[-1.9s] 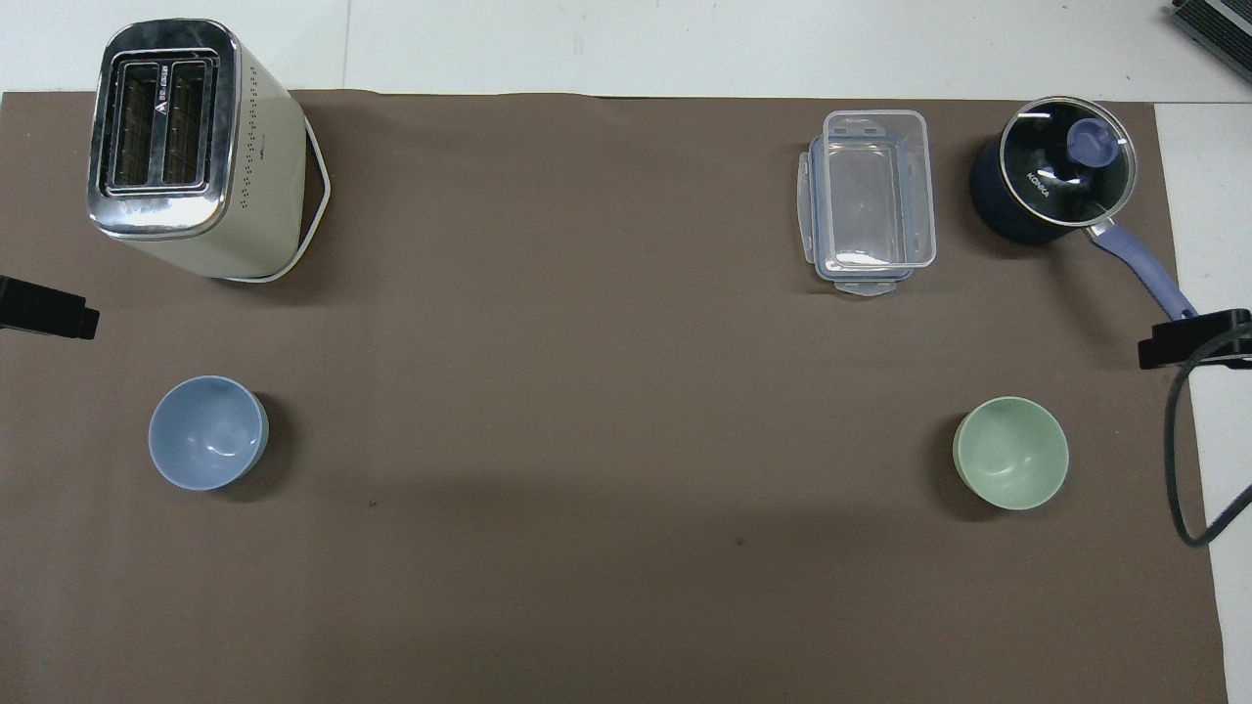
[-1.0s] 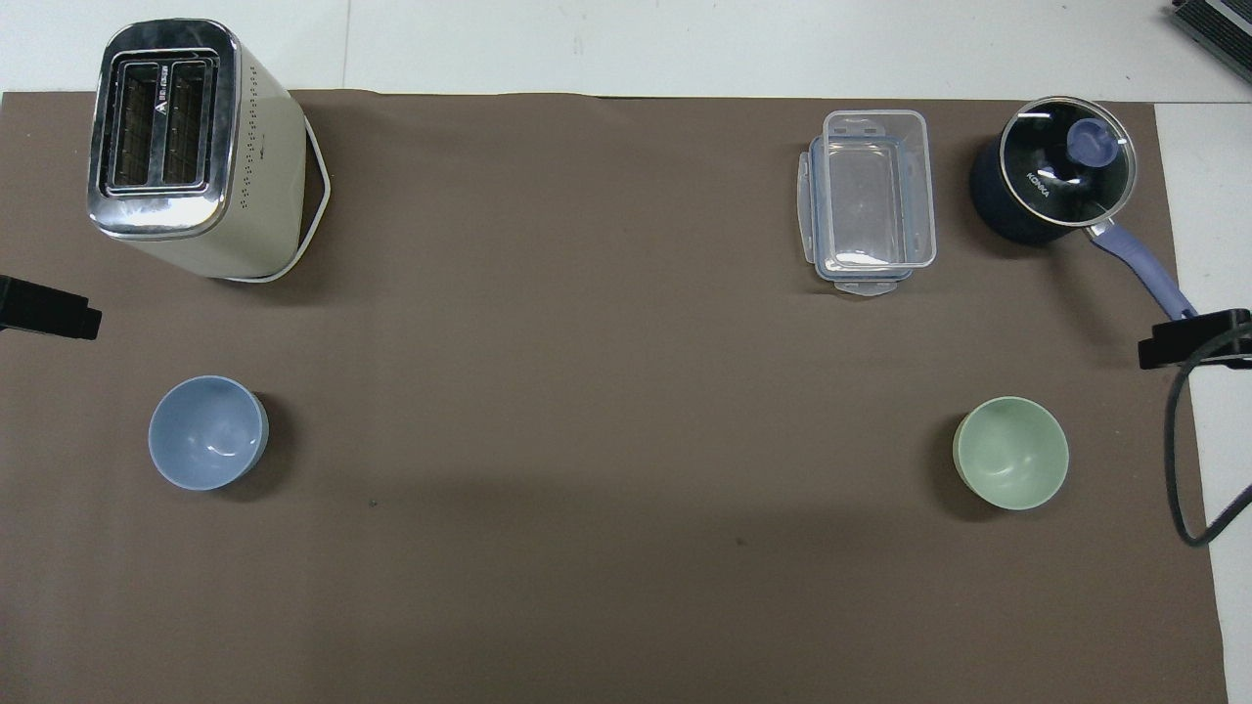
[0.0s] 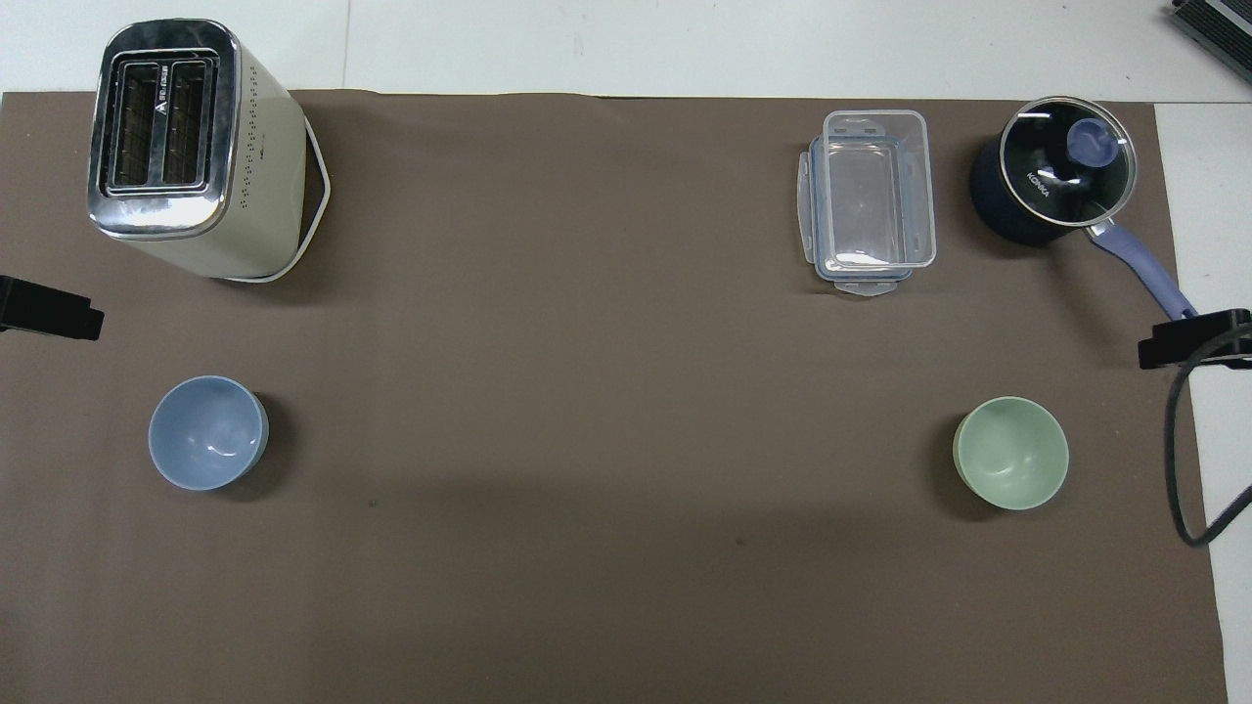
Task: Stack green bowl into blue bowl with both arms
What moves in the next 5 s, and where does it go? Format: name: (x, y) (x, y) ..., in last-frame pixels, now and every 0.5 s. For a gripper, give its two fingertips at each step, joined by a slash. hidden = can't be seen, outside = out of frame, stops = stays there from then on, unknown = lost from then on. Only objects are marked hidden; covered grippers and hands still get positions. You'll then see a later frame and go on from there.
blue bowl: (207, 432) (207, 432) (207, 432) (207, 432) (207, 432) (207, 432) (207, 432) (206, 431) (233, 420) (387, 399) (532, 401)
robot's left gripper: (84, 322)/outside (84, 322)/outside (87, 324)/outside (85, 335)/outside (98, 378)/(24, 362) (155, 416)/(94, 403) (186, 418)/(135, 409) (171, 417)/(162, 415) (173, 408)/(170, 408) (313, 385)/(309, 385) (495, 396)/(492, 396)

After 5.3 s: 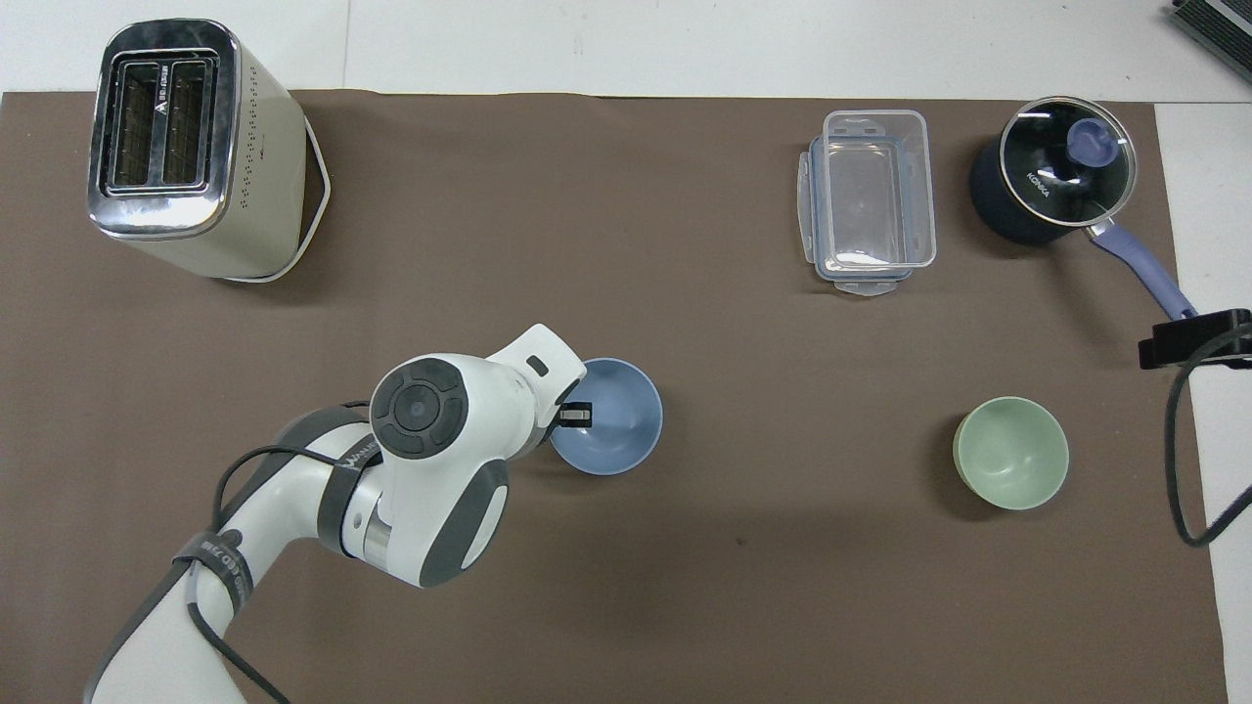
blue bowl: (604, 417) (636, 428) stops
green bowl: (1011, 454) (1011, 454) (1011, 454) (1011, 454) (1011, 454) (1011, 454) (1011, 454) (1011, 454) (1011, 454) (1009, 450) (997, 426)
robot's left gripper: (552, 411)/(548, 411) (590, 425)/(586, 425) (608, 423)/(555, 422) (533, 395)/(457, 392) (357, 297)/(270, 289) (150, 267)/(46, 251) (70, 288)/outside (81, 318)/outside stops
robot's right gripper: outside/(1150, 353) outside/(1150, 353) outside/(1150, 353) outside/(1150, 353) outside/(1150, 353) outside/(1153, 355) (1243, 349)/(1141, 351) (1113, 374)/(1036, 383) (1079, 399)/(1012, 414) (1069, 416)/(1026, 425) (1051, 418)/(1047, 418)

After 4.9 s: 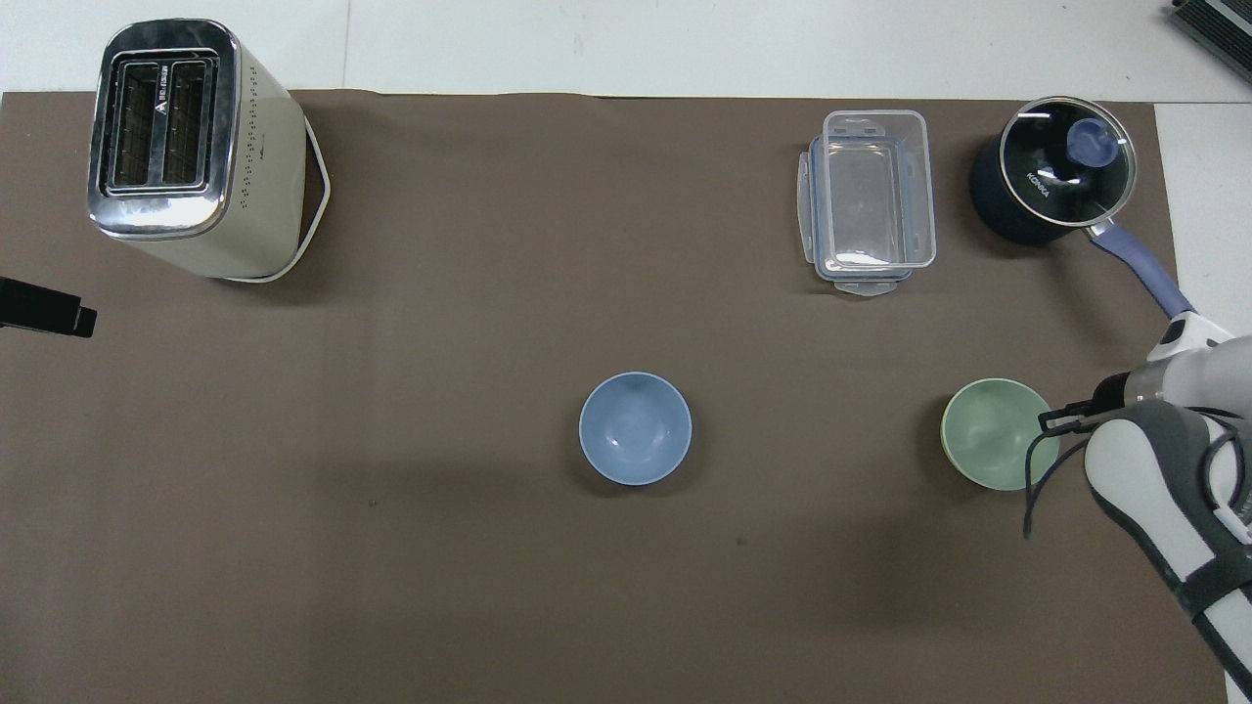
green bowl: (1000, 434) (986, 392) (843, 374) (697, 388) (635, 405) (635, 412) (638, 413) (637, 417) stops
robot's right gripper: (1045, 421)/(1041, 422) (1040, 375)/(1036, 376) (894, 356)/(890, 356) (731, 380)/(727, 381) (693, 397)/(689, 398) (692, 403)/(689, 404) (692, 402)/(688, 402) (690, 407)/(687, 407) (689, 408)/(685, 408) (706, 406)/(670, 412) (751, 366)/(678, 373)

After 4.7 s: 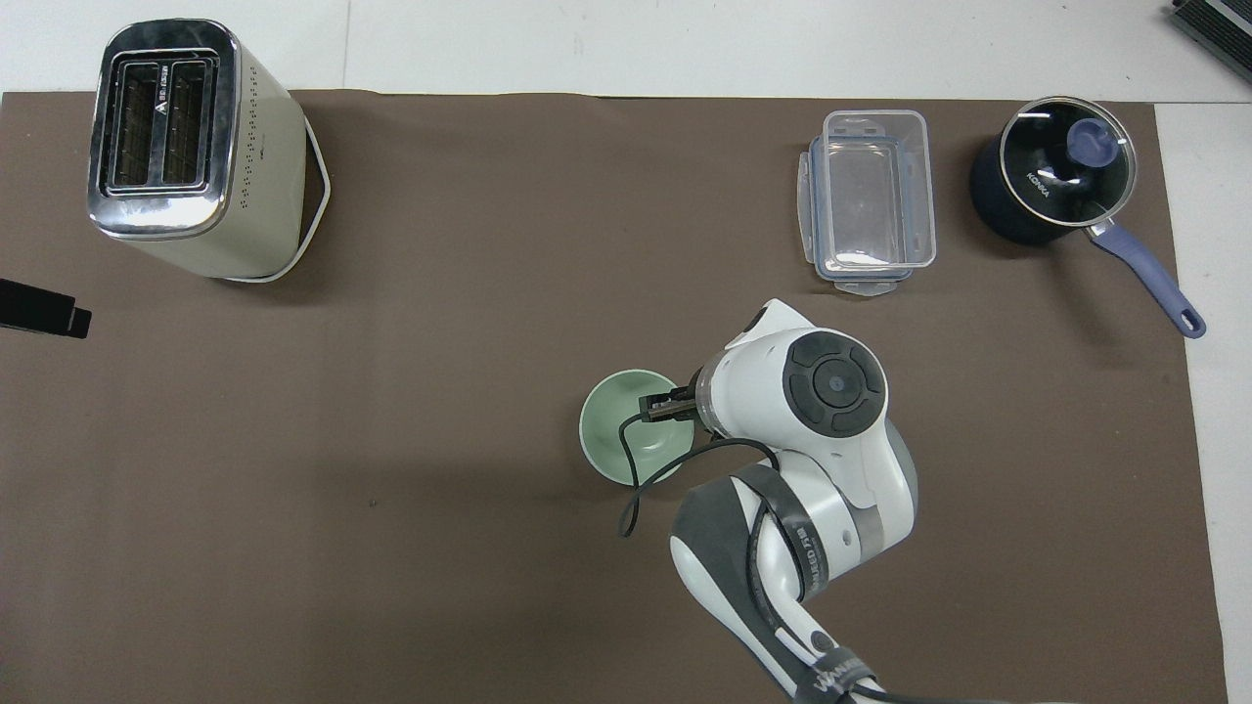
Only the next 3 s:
robot's right gripper: (716, 398)/(659, 406) (808, 338)/(731, 344) (1008, 301)/(918, 290) (1177, 324)/(1069, 306) (1247, 358)/(1132, 338) (1219, 369)/(1106, 352) outside/(1150, 350)

